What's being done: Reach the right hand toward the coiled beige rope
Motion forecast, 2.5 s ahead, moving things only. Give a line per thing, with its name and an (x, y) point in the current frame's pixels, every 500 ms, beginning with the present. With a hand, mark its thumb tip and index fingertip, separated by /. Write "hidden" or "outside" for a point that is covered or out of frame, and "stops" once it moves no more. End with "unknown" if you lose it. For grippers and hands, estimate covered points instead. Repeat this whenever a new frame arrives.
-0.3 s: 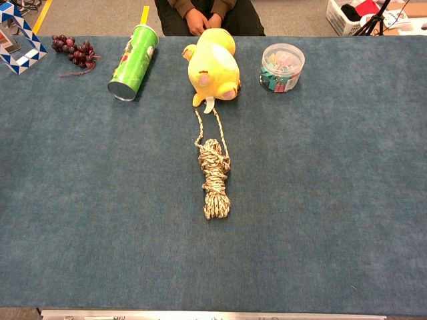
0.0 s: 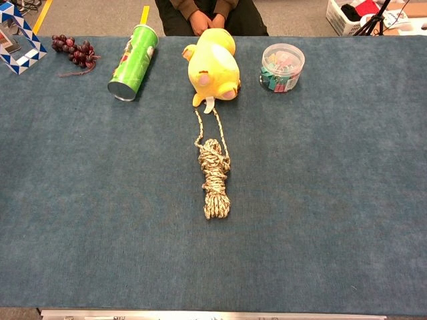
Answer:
right hand: outside outside (347, 105)/(303, 70) (256, 111)/(203, 78) (229, 129)/(167, 94) (224, 141)/(157, 107)

